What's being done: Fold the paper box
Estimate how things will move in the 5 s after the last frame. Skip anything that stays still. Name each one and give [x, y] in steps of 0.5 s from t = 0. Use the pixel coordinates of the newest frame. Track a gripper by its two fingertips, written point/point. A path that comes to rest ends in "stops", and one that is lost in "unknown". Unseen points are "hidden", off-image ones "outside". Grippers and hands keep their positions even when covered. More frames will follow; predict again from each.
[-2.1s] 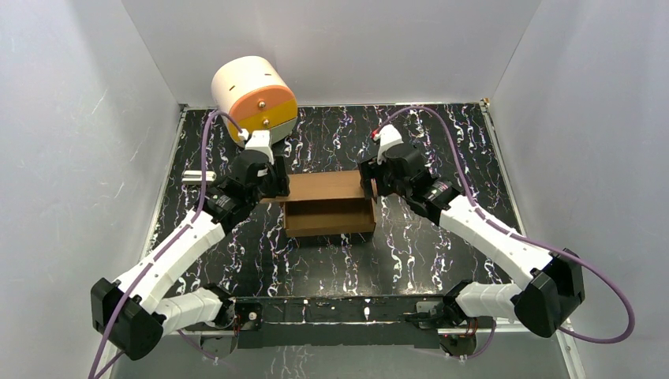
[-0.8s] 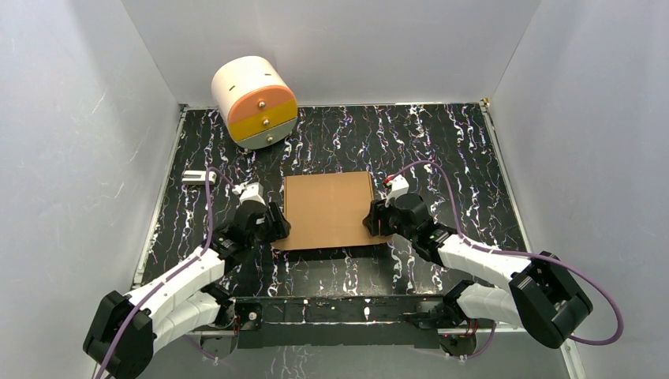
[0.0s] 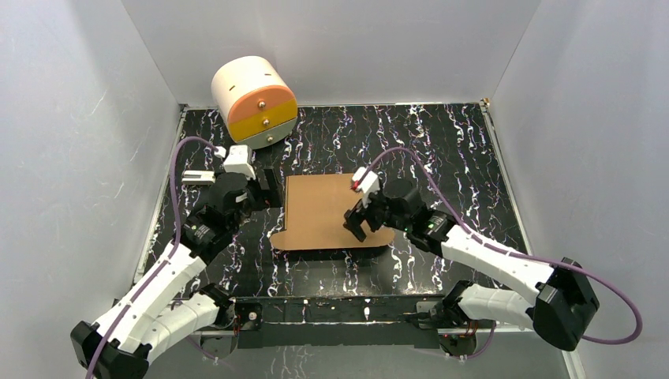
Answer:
brown cardboard box: [329, 211] [330, 211] [330, 211] [330, 211] [330, 211] [314, 223] [326, 221] [328, 213] stops
robot's left gripper: [249, 186]/[280, 184] [218, 188]/[250, 182] [214, 187]/[246, 181] [214, 187]/[246, 181] [212, 186]/[245, 180] [203, 175]/[238, 172] [203, 184]/[239, 184] [225, 189]/[257, 189] [235, 187]/[267, 190] [238, 184]/[269, 190] [250, 187]/[277, 192]
robot's right gripper: [344, 223]/[362, 200] [328, 258]/[332, 226] [327, 248]/[329, 220] [332, 238]/[333, 220] [333, 226]/[333, 226] [319, 216]/[319, 216] [329, 208]/[329, 208] [330, 191]/[331, 188] [331, 191]/[335, 170] [365, 196]/[381, 176] [383, 198]/[393, 190]

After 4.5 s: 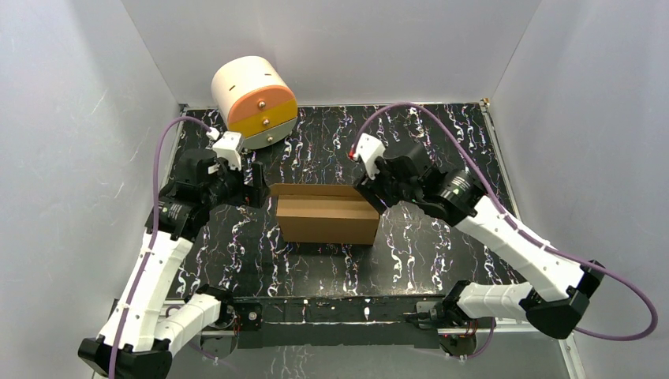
robot's left gripper: [238, 184]/[269, 190] [250, 187]/[277, 192] [266, 192]/[277, 194] [273, 193]/[277, 193] [272, 193]/[274, 192] [272, 193]/[274, 192] [272, 194]/[274, 193] [272, 198]/[274, 198] [271, 209]/[277, 209] [256, 207]/[279, 204] [255, 199]/[274, 192]
robot's right gripper: [366, 196]/[381, 177] [383, 199]/[393, 190] [384, 195]/[384, 195] [380, 192]/[380, 192] [376, 190]/[376, 190] [375, 189]/[375, 189] [375, 189]/[375, 189] [375, 192]/[375, 192] [372, 196]/[374, 196] [367, 199]/[389, 193] [361, 190]/[384, 185]

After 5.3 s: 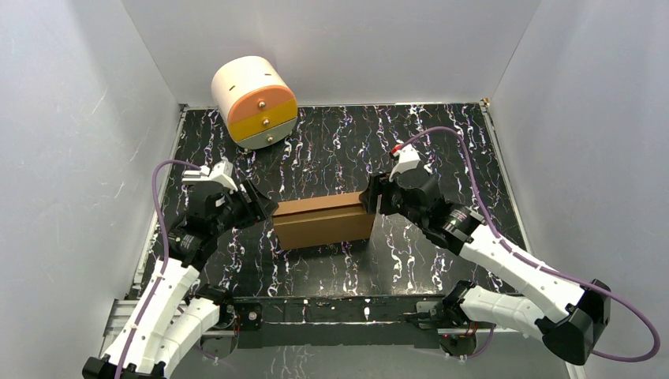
brown cardboard box: [323, 220] [323, 219] [327, 213] [329, 211] [330, 212] [330, 211] [329, 211] [329, 212] [328, 213] [330, 210] [331, 208]
robot's left gripper: [261, 211]/[277, 204] [267, 216]/[278, 210] [278, 201]/[283, 197] [273, 203]/[285, 196] [269, 208]/[284, 199] [271, 205]/[284, 198] [272, 211]/[283, 201] [276, 215]/[285, 205] [278, 216]/[282, 210] [279, 200]/[284, 195] [263, 184]/[283, 182]
robot's right gripper: [361, 195]/[382, 191] [358, 200]/[377, 197] [360, 192]/[376, 191] [362, 193]/[380, 190] [370, 195]/[382, 193] [371, 192]/[377, 190] [372, 190]/[377, 188] [371, 190]/[376, 189] [370, 190]/[375, 189] [374, 187]/[380, 186] [377, 190]/[397, 185]

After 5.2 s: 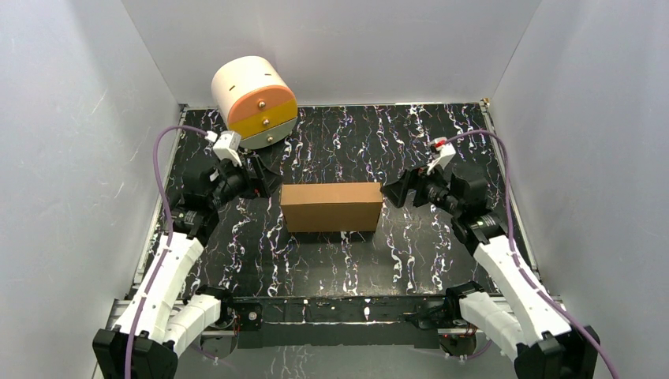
robot's left gripper: [263, 176]/[284, 177] [295, 173]/[313, 191] [320, 174]/[329, 200] [327, 187]/[333, 212] [336, 189]/[338, 210] [338, 190]/[339, 210] [339, 194]/[346, 223] [330, 186]/[345, 215] [300, 183]/[325, 202] [234, 176]/[263, 172] [193, 187]/[227, 179]
robot's right gripper: [382, 187]/[404, 180] [403, 192]/[430, 179] [405, 197]/[433, 181] [404, 200]/[432, 184] [406, 201]/[433, 185] [418, 201]/[448, 188] [440, 193]/[473, 185] [435, 195]/[468, 188] [425, 194]/[458, 187] [425, 189]/[458, 183] [428, 184]/[462, 178]

